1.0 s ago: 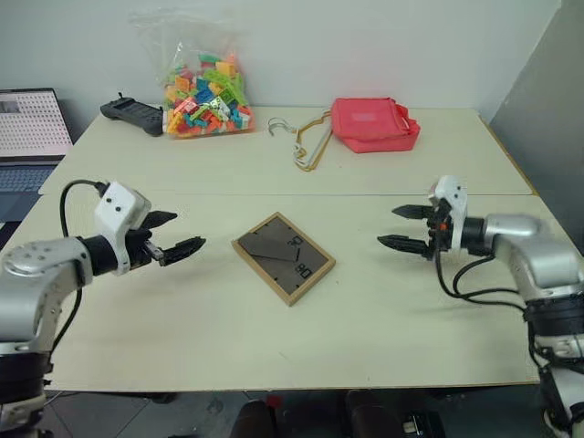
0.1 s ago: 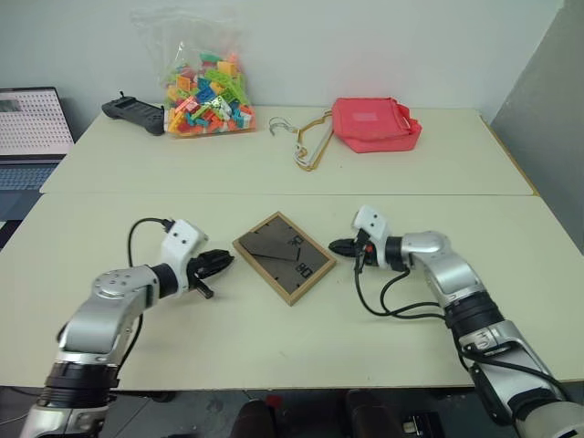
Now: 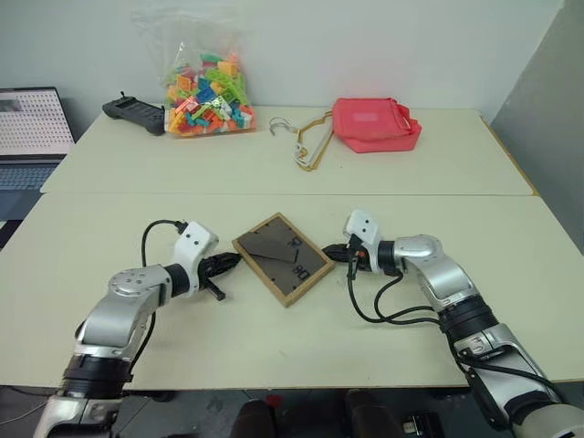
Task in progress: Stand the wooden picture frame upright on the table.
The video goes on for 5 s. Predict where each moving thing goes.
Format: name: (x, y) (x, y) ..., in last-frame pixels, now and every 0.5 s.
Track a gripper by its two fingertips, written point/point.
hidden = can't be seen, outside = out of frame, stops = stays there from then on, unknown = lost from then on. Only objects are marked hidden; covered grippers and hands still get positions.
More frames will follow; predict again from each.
wooden picture frame: (284, 258) (301, 264) (316, 272) (316, 274) (304, 283) (288, 284) (274, 251) (273, 241) (276, 247) (280, 254) (287, 264)
left gripper: (239, 255)/(242, 257) (270, 255)/(271, 259) (268, 275)/(272, 284) (275, 298)/(273, 303) (294, 302)/(289, 307) (304, 295)/(299, 300) (288, 266)/(284, 271) (285, 257)/(281, 262) (285, 261)/(282, 266) (286, 266)/(282, 271) (289, 275)/(286, 280)
right gripper: (323, 248)/(321, 252) (322, 257)/(321, 261) (350, 246)/(348, 250) (348, 256)/(346, 259) (335, 263)/(333, 266) (327, 258)/(324, 262) (324, 212)/(318, 224) (312, 189)/(302, 213) (330, 188)/(321, 219) (348, 187)/(340, 224) (334, 185)/(326, 221)

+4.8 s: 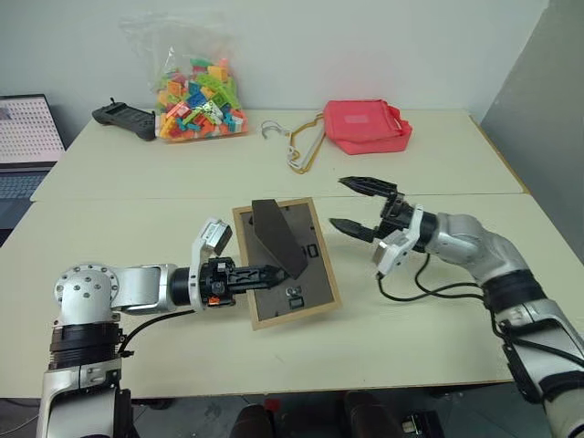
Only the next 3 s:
wooden picture frame: (287, 262) (287, 267) (288, 273) (290, 275) (294, 275) (303, 227) (305, 203)
left gripper: (288, 273)/(285, 277) (291, 279)/(287, 283) (293, 285)/(289, 290) (295, 287)/(291, 292) (297, 287)/(293, 292) (259, 245)/(264, 251) (243, 230)/(271, 247)
right gripper: (339, 180)/(328, 220) (328, 193)/(321, 223) (316, 206)/(314, 227) (305, 217)/(305, 230) (292, 227)/(296, 233) (307, 223)/(308, 228) (312, 225)/(308, 231)

